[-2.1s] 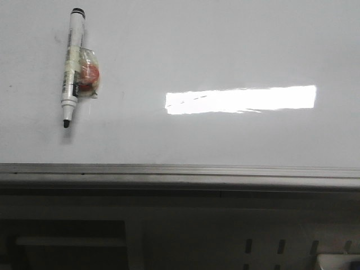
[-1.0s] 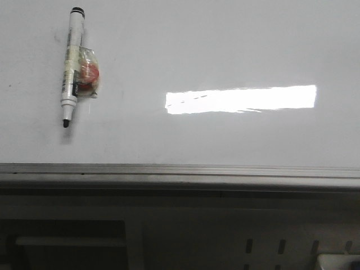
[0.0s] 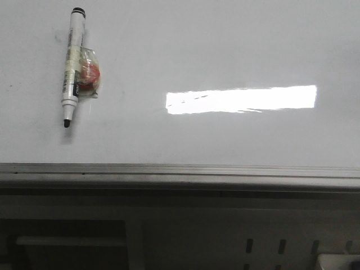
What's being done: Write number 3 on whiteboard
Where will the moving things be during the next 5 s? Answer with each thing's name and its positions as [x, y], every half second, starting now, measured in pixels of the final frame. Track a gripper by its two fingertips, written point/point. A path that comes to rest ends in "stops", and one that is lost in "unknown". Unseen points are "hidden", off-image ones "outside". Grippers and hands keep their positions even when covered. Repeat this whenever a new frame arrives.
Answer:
white marker with taped red magnet: [76, 68] [76, 68] [76, 67] [75, 67] [54, 39] [33, 12] [19, 1] [10, 2] [1, 2] [2, 4] [3, 6]

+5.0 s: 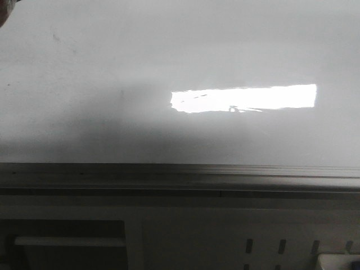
white marker with taped red magnet: [3, 6] [61, 4] [172, 10] [184, 10] [190, 34] [209, 50] [189, 86] [212, 89] [181, 56] [117, 1] hidden
right gripper: outside outside [163, 5]/[174, 7] [175, 8]/[186, 9] [178, 29]/[189, 31] [198, 45]/[208, 47] [178, 83]/[190, 83] [201, 83]/[212, 85] outside outside outside

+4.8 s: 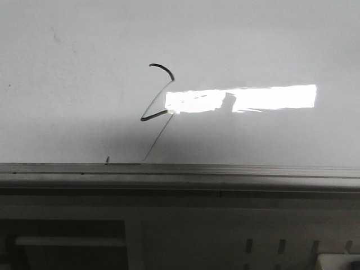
white marker with taped red magnet: hidden hidden hidden hidden hidden hidden [70, 30] [80, 46] [79, 46] [77, 48] [75, 49]
left gripper: outside outside outside outside outside outside [77, 50]/[61, 54] [88, 68]/[71, 72] [89, 65]/[68, 70] [93, 47]/[53, 61] outside

